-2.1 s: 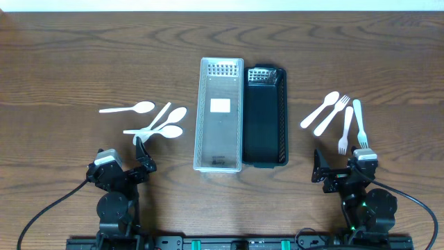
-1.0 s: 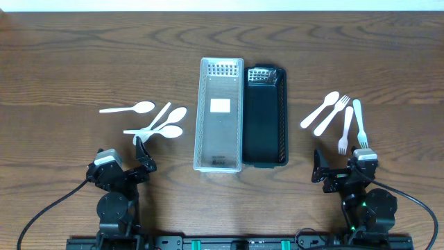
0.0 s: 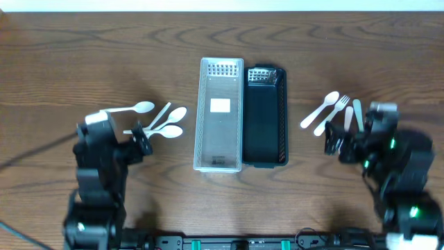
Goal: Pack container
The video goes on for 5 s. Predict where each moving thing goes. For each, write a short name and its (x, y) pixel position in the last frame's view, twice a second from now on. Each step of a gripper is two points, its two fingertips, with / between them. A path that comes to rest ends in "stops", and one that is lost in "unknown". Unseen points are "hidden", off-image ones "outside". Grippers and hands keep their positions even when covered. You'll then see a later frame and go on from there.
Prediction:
clear plastic basket: (219, 115) (219, 115) (219, 115) (219, 115) (219, 115) (219, 115) (219, 115) (216, 115) (212, 115) stops
pale teal plastic fork: (360, 124) (360, 124) (360, 124) (360, 124) (362, 120) (335, 110) (267, 103) (251, 108) (249, 116) (248, 121) (248, 121)
white plastic fork: (345, 131) (345, 131) (345, 131) (327, 131) (299, 131) stops
robot's left gripper: (97, 129)/(137, 120) (98, 114)/(139, 108) stops
robot's right gripper: (327, 121)/(364, 123) (359, 88)/(397, 96) (355, 111)/(383, 119) (353, 125)/(368, 128) (361, 127)/(361, 127) (339, 65)/(340, 65) (256, 93)/(257, 93) (265, 77)/(294, 76) (334, 92)/(354, 100) (332, 106)/(347, 117) (330, 112)/(339, 119)

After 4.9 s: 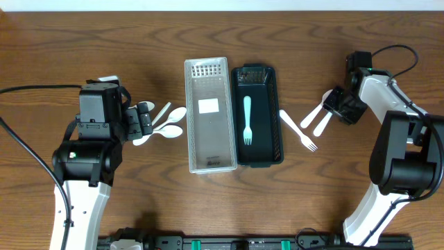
white plastic fork: (329, 115) (334, 122) (332, 81) (249, 116) (250, 112) stops
robot's right gripper: (329, 111)/(340, 119) (337, 119)/(338, 120) (324, 75)/(325, 76) (247, 107)/(261, 107) (291, 68)/(321, 67) (288, 120)/(302, 104) (292, 109)/(308, 99) (319, 108)/(333, 118) (314, 96)/(326, 107) (311, 106)/(321, 117) (318, 113)/(320, 115)

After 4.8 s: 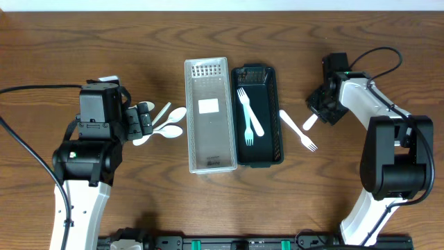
clear plastic basket: (210, 115) (210, 115) (210, 115) (210, 115) (210, 115) (210, 115) (210, 115) (210, 115) (210, 115) (203, 115) (199, 115)
black plastic basket: (257, 115) (257, 115) (257, 115) (257, 115) (257, 115) (257, 115) (256, 115) (255, 115) (254, 115) (248, 117) (244, 118)
pale teal plastic fork: (248, 122) (248, 122) (248, 122) (248, 122) (248, 122) (248, 122) (247, 122) (246, 122) (246, 122) (239, 123) (236, 124)
white plastic fork: (250, 112) (250, 112) (250, 112) (250, 112) (250, 112) (250, 112) (249, 112) (248, 112) (247, 112) (242, 114) (239, 114)
white plastic fork: (299, 131) (299, 131) (299, 131) (299, 131) (299, 131) (299, 131) (290, 134) (282, 137) stops
white plastic spoon: (321, 110) (297, 103) (272, 95) (254, 104) (243, 112) (243, 112) (242, 112) (241, 112) (241, 112) (235, 114) (232, 114)
robot's right gripper: (317, 112)/(320, 116) (315, 96)/(318, 97) (272, 89)/(275, 90) (244, 105)/(262, 107) (303, 92)/(322, 102) (287, 115)/(304, 124) (281, 122)/(299, 134) (282, 123)/(297, 133) (279, 118)/(296, 128) (271, 116)/(288, 125) (265, 119)/(285, 127)

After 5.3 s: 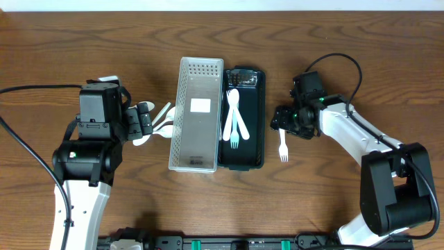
white plastic fork: (282, 137) (283, 137) (285, 138) (292, 135) (271, 113) (248, 127) (248, 130) (249, 131) stops
robot's right gripper: (272, 124)/(291, 131) (279, 126)/(298, 128) (283, 131)/(294, 132) (295, 134)/(298, 134) (267, 105)/(270, 105) (243, 116)/(247, 116) (222, 103)/(242, 100) (210, 110)/(236, 104) (199, 73)/(234, 61) (194, 88)/(222, 77) (185, 112)/(210, 108)

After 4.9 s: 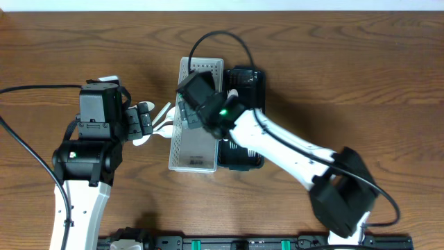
clear plastic basket: (197, 115) (198, 115) (214, 118) (222, 117) (232, 114) stops
black plastic basket: (242, 118) (244, 118) (257, 117) (266, 117) (277, 117) stops
pale teal plastic fork: (234, 124) (236, 124) (248, 124) hidden (267, 124) stops
white plastic fork: (252, 132) (253, 132) (267, 130) (276, 129) (285, 131) stops
white plastic spoon: (231, 115) (232, 115) (243, 115) (252, 115) (262, 115) stops
robot's left gripper: (100, 116)/(141, 110) (100, 116)/(141, 110) (100, 116)/(141, 110) (100, 116)/(141, 110) (100, 116)/(141, 110) (100, 116)/(141, 110) (111, 137)/(150, 130) (117, 141)/(154, 135) (125, 126)/(155, 112) (144, 142)/(153, 119) (149, 138)/(152, 121)
robot's right gripper: (185, 110)/(210, 105) (187, 113)/(212, 111) (201, 110)/(226, 110) (213, 108)/(238, 111) (222, 102)/(249, 105) (268, 55)/(311, 61) (383, 83)/(418, 108) (417, 99)/outside stops

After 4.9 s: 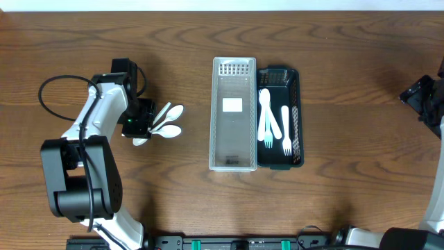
white plastic spoon: (163, 122) (163, 122) (164, 124) (167, 132) (169, 137) (173, 133) (183, 127) (207, 125) (232, 137) stops
white plastic spoon: (153, 132) (153, 132) (153, 132) (152, 134) (152, 133) (159, 126) (175, 116) (205, 114) (228, 130) (230, 138) (230, 138)
robot's left gripper: (149, 137)/(152, 121) (150, 142)/(152, 126) (147, 144)/(149, 129) (147, 141)/(149, 131) (152, 133)/(152, 132) (150, 124)/(150, 124) (158, 116)/(159, 116) (209, 104)/(210, 104) (232, 119)/(233, 119) (219, 111)/(244, 117) (138, 94)/(169, 92)

